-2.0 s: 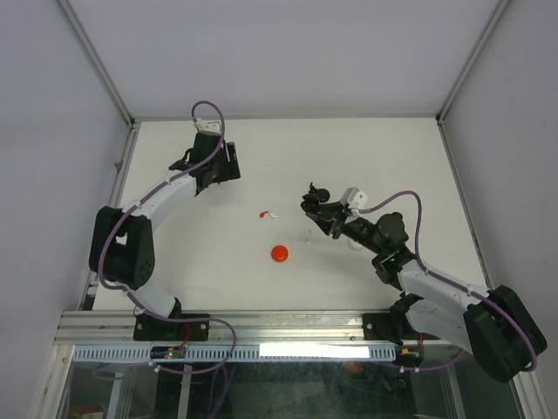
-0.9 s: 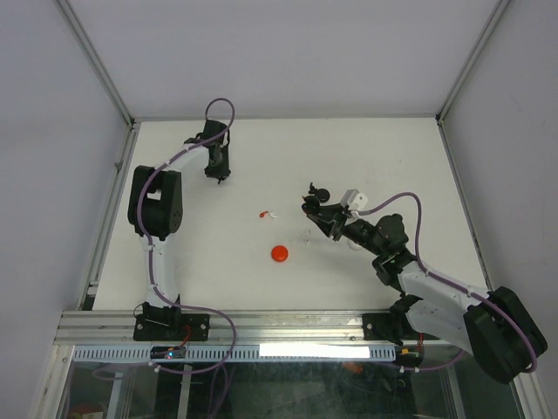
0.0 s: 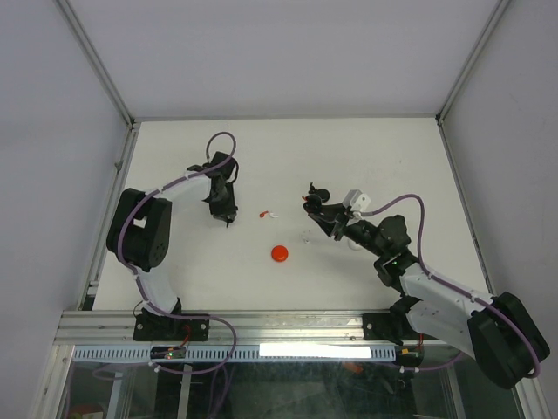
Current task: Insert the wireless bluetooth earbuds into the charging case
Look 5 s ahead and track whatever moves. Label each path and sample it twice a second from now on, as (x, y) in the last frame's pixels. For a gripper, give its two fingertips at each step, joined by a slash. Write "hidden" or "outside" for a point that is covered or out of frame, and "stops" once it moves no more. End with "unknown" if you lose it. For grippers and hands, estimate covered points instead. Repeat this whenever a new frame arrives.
black earbud: (228, 223) (236, 230) (239, 230) (239, 230) (239, 230) (241, 225) hidden hidden hidden (293, 195) (294, 196)
black charging case: (312, 204) (312, 204) (311, 204) (311, 204) (311, 205) (309, 206) (305, 203) (302, 197) stops
robot's left gripper: (228, 220)/(233, 219) (233, 231)/(241, 230) (231, 231)/(239, 230) (233, 228)/(240, 227) (235, 229)/(240, 229) (237, 224)/(241, 224) (253, 192)/(257, 192) (268, 177)/(272, 179) (284, 183)/(288, 186) (293, 188)/(296, 192) (296, 191)/(299, 195)
robot's right gripper: (310, 211)/(313, 206) (309, 211)/(313, 207) (309, 212)/(312, 207) (309, 212)/(312, 207) (309, 213)/(312, 208) (307, 214)/(311, 210) (302, 209)/(305, 204) (299, 205)/(302, 200) (295, 203)/(298, 198) stops

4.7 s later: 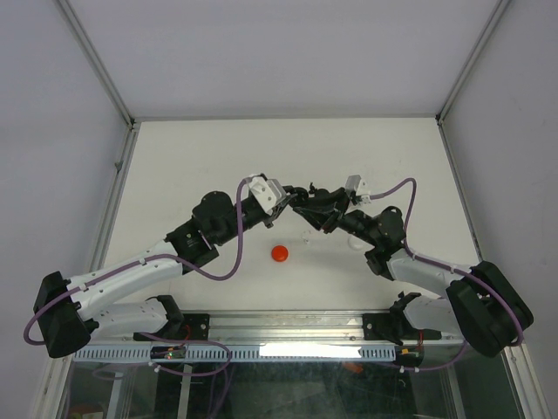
robot's left gripper: (294, 189)/(297, 193) (296, 190)/(298, 195) (295, 191)/(298, 195) (295, 194)/(297, 199) (298, 199)/(300, 203) (293, 197)/(302, 212) (276, 184)/(297, 202) (277, 183)/(304, 199) (268, 183)/(295, 194) (255, 180)/(282, 189) (276, 188)/(295, 199)

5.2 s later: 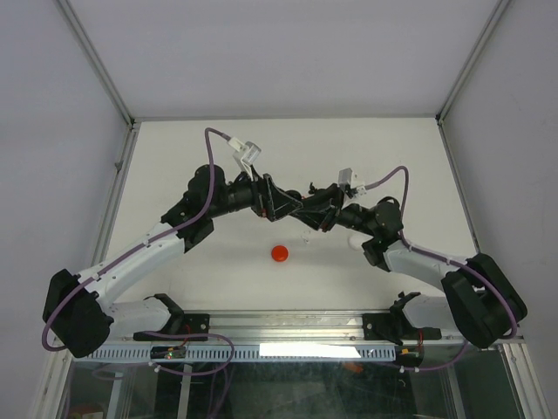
black charging case: (294, 198) hidden hidden (320, 189) (364, 205) (389, 217) (391, 220) hidden hidden hidden hidden
robot's left gripper: (286, 193)/(302, 203) (293, 190)/(303, 202) (292, 193)/(301, 206) (244, 182)/(271, 187) (205, 184)/(237, 183) (194, 189)/(226, 187) (194, 191)/(226, 189) (195, 192)/(226, 190) (196, 193)/(228, 191) (198, 193)/(229, 192) (207, 196)/(237, 195)
robot's right gripper: (289, 208)/(290, 203) (287, 212)/(288, 207) (288, 214)/(289, 209) (316, 195)/(320, 193) (368, 206)/(371, 209) (383, 219)/(386, 223) (384, 215)/(396, 229) (365, 221)/(385, 233) (353, 238)/(376, 244) (347, 242)/(367, 245) (340, 240)/(356, 240)

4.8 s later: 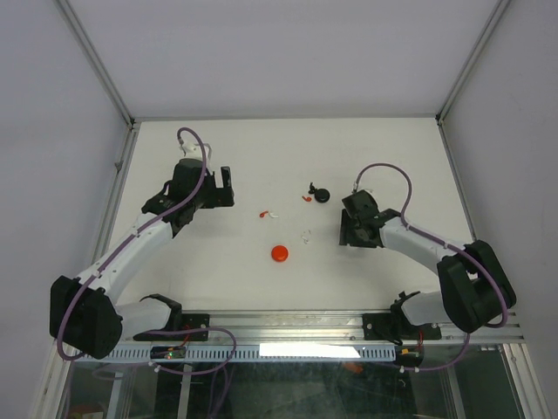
white charging case: hidden hidden hidden hidden hidden (281, 223) (276, 212) (273, 203) (275, 203) (276, 207) (274, 210)
robot's left gripper: (201, 194)/(232, 193) (225, 203)/(252, 202) (251, 206)/(270, 204) (272, 224)/(285, 224) (281, 226)/(286, 226) (281, 224)/(283, 225) (272, 212)/(274, 214) (270, 201)/(271, 205) (273, 201)/(274, 205) (274, 205)/(276, 211) (273, 204)/(277, 216)
robot's right gripper: (344, 242)/(360, 243) (322, 230)/(336, 226) (294, 235)/(302, 221) (284, 233)/(288, 216) (282, 235)/(283, 218) (281, 237)/(283, 215) (284, 227)/(291, 205) (277, 220)/(280, 205) (277, 212)/(277, 201) (277, 212)/(277, 207) (277, 216)/(277, 210)

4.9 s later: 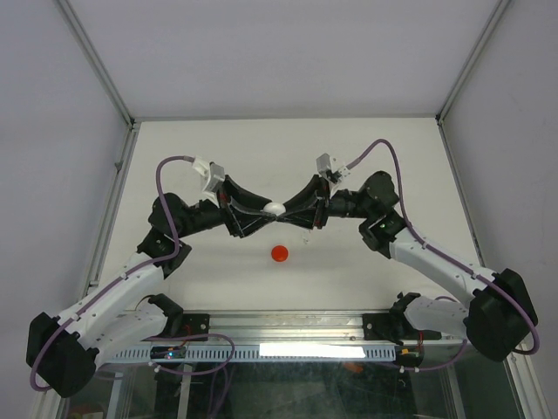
white charging case: (274, 209) (276, 216) (276, 215) (274, 212) (274, 211) (275, 213) (277, 217) (281, 218) (281, 222) (289, 216) (308, 217)
robot's left gripper: (273, 203)/(277, 215) (273, 208)/(277, 220) (275, 213)/(277, 218) (273, 208)/(275, 213) (272, 206)/(274, 211) (272, 203)/(275, 218) (269, 203)/(277, 223) (270, 196)/(279, 215) (268, 190)/(280, 206) (258, 187)/(278, 200) (258, 198)/(280, 199)
robot's right gripper: (277, 215)/(276, 209) (278, 223)/(278, 218) (278, 223)/(278, 217) (278, 226)/(278, 214) (270, 221)/(269, 212) (269, 220)/(269, 214) (273, 225)/(273, 218) (276, 227)/(277, 221) (279, 232)/(279, 225) (286, 226)/(288, 220) (309, 226)/(312, 221)

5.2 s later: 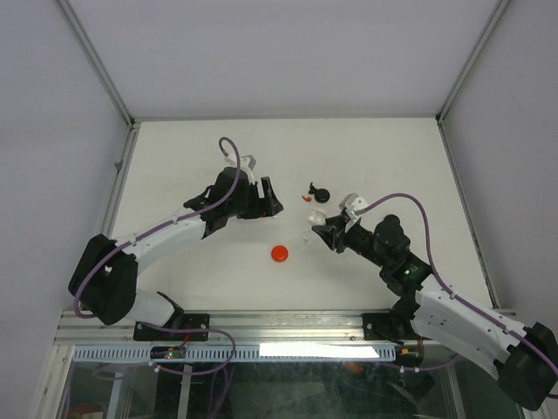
white charging case: (317, 217) (318, 217) (318, 217) (318, 217) (318, 217) (316, 216) (312, 214) (307, 211) (302, 209) stops
white earbud: (273, 215) (273, 215) (273, 215) (273, 215) hidden hidden hidden (280, 192) (285, 199) (293, 203) (296, 204)
robot's left gripper: (261, 210)/(282, 207) (264, 220)/(279, 218) (269, 214)/(281, 212) (270, 214)/(278, 213) (271, 214)/(276, 214) (269, 213)/(272, 213) (269, 187)/(273, 188) (274, 185)/(277, 188) (285, 195)/(288, 200) (292, 200)/(294, 205) (296, 202)/(297, 206)
robot's right gripper: (313, 226)/(317, 221) (314, 225)/(318, 221) (314, 226)/(319, 221) (314, 226)/(318, 221) (314, 226)/(319, 222) (313, 226)/(317, 221) (307, 223)/(311, 218) (302, 221)/(305, 216) (296, 217)/(299, 211) stops

